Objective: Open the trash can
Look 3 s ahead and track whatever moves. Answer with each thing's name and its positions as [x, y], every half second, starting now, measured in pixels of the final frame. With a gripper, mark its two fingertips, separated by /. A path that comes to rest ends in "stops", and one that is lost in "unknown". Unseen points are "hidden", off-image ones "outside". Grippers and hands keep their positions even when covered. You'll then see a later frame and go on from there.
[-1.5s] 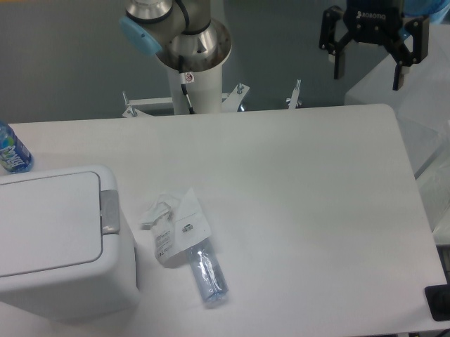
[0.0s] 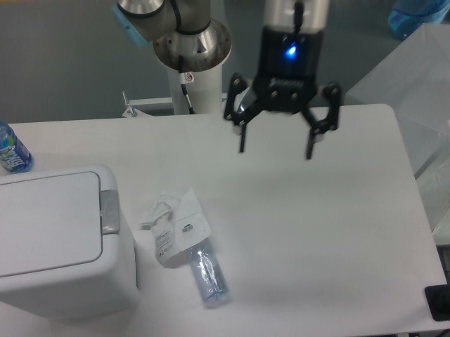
gripper: [305, 155]/[243, 150] [232, 203]/[175, 192] [196, 227]/[138, 215] [178, 237]/[121, 226] [173, 235]/[117, 225] stops

